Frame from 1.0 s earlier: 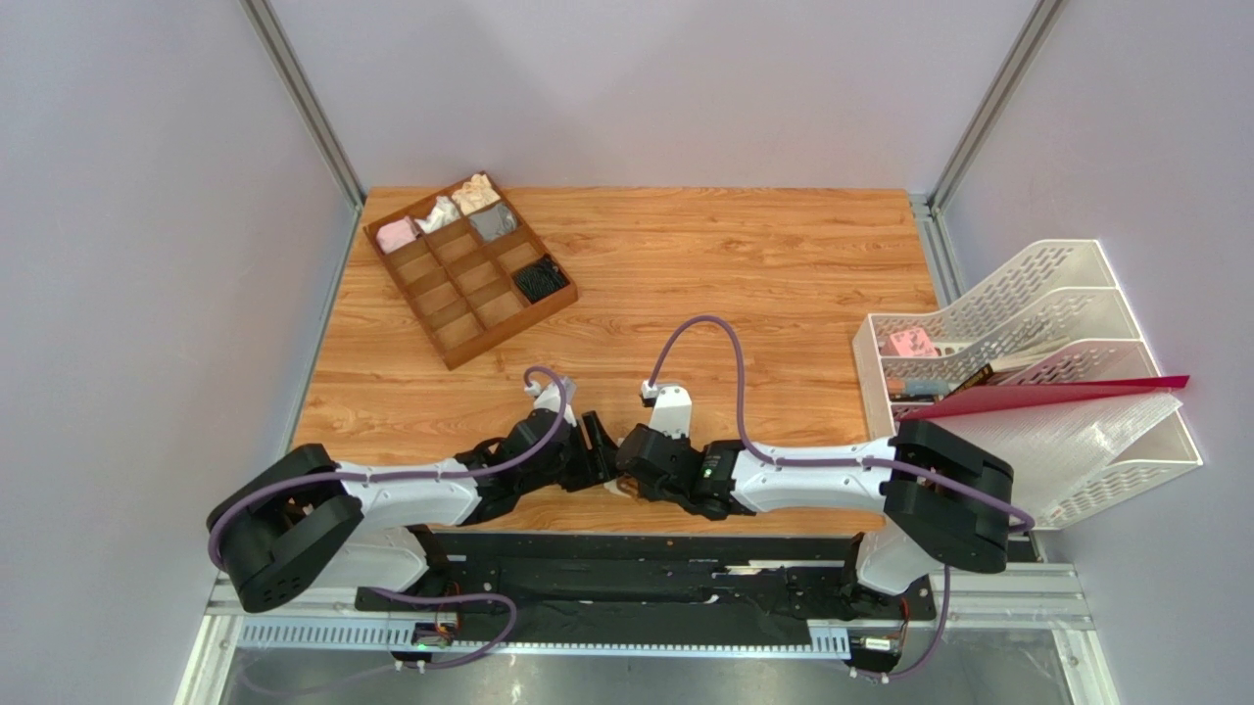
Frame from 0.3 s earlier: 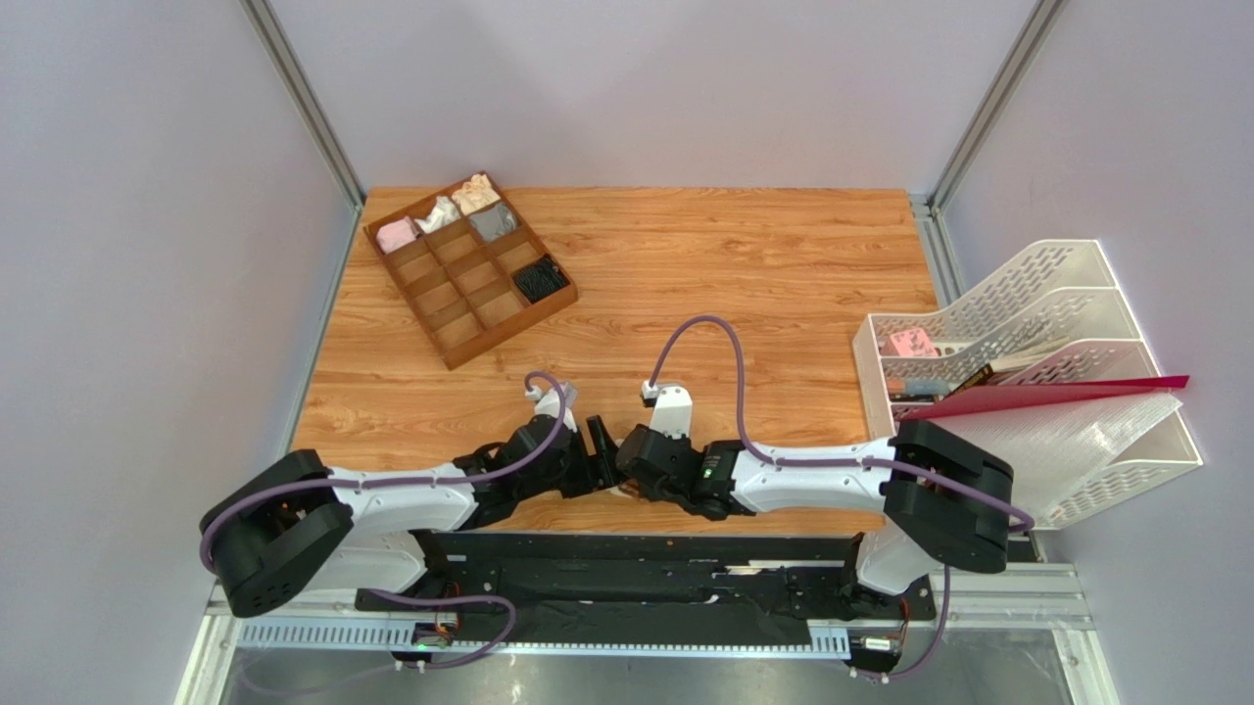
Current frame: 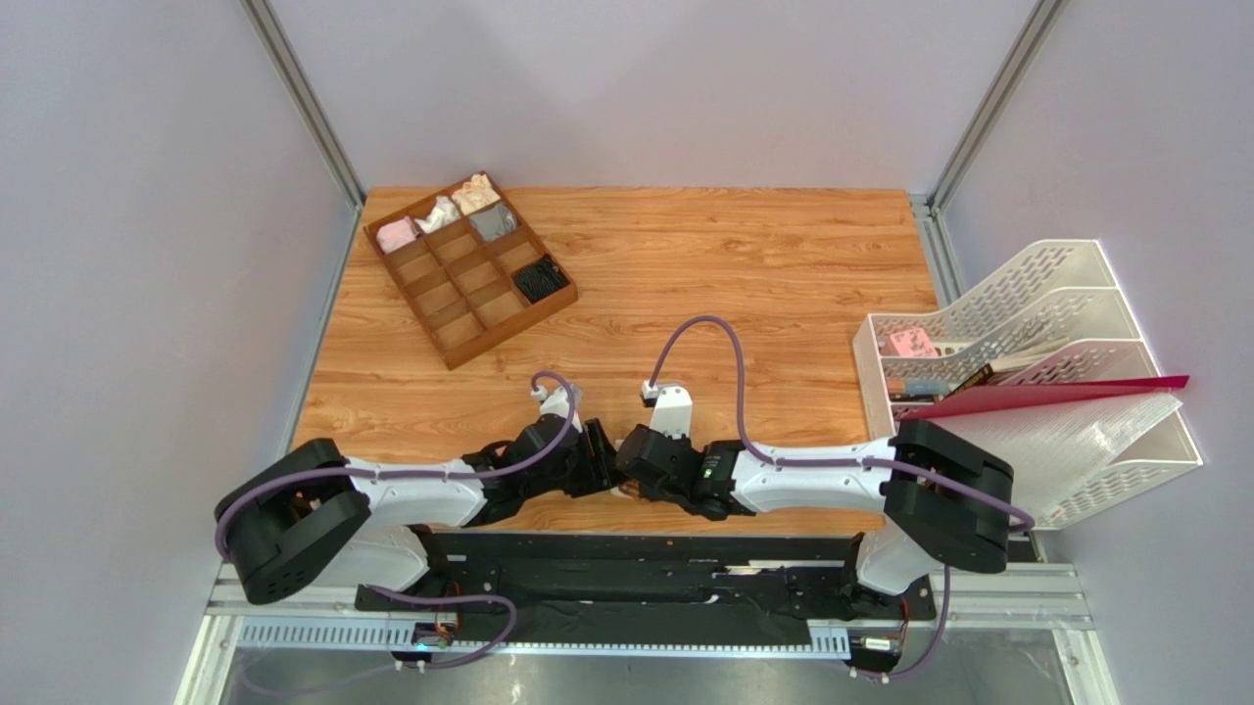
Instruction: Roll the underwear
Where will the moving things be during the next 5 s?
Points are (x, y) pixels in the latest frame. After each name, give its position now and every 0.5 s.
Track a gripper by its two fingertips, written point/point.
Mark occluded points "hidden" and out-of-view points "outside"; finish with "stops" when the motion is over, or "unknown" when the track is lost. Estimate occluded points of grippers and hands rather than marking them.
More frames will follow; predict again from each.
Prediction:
brown rolled underwear: (627, 476) (626, 473) (614, 420) (547, 304) (517, 265) (509, 289) (501, 298) (496, 304) stops
robot's left gripper: (616, 476)/(635, 471) (636, 471)/(636, 471) (602, 430)/(602, 430) (523, 276)/(523, 276) (507, 270)/(507, 270) (500, 292)/(500, 292) (495, 301)/(495, 301) (489, 311)/(489, 311) (492, 318)/(492, 318) (483, 318)/(497, 311) (466, 302)/(490, 291)
robot's right gripper: (641, 475)/(651, 474) (645, 476)/(665, 473) (677, 428)/(716, 424) (699, 442)/(736, 438) (690, 442)/(726, 437) (699, 450)/(734, 446) (703, 449)/(738, 446) (706, 449)/(740, 446) (721, 450)/(754, 447) stops

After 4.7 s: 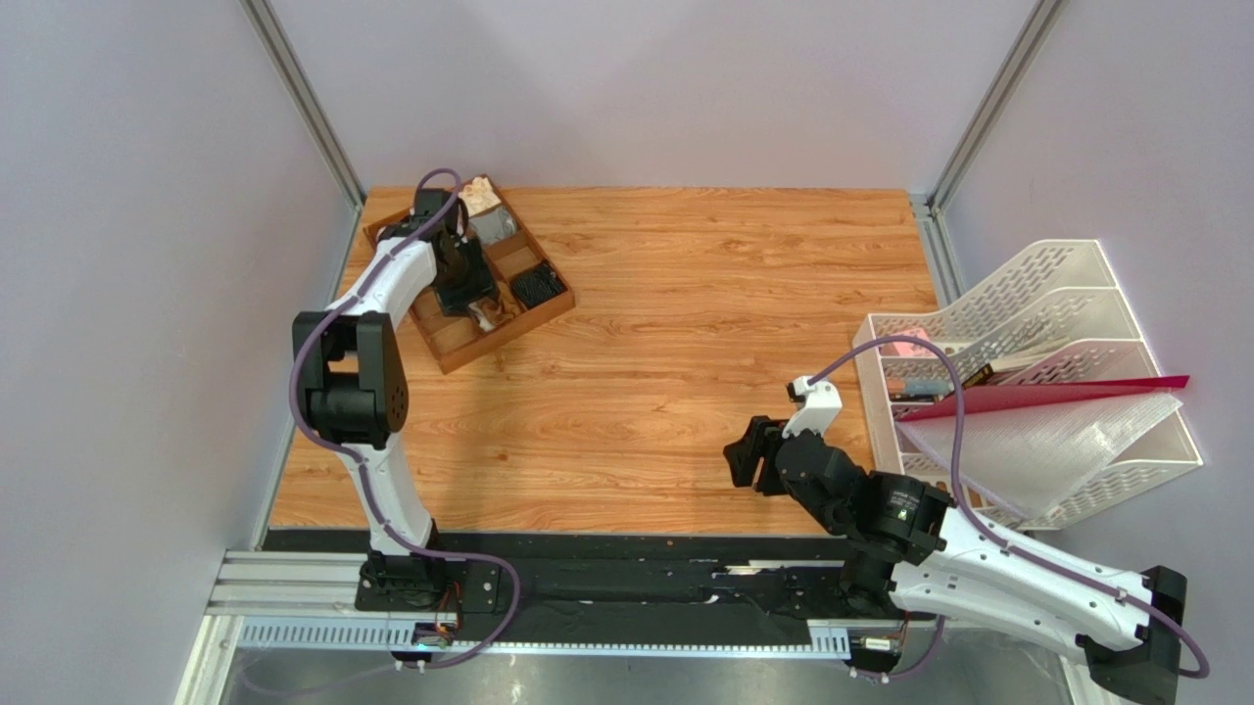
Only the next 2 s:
robot's left gripper: (471, 313)/(496, 301) (477, 285)/(497, 277) (487, 315)/(506, 308) (486, 316)/(510, 307) (470, 273)/(513, 264)

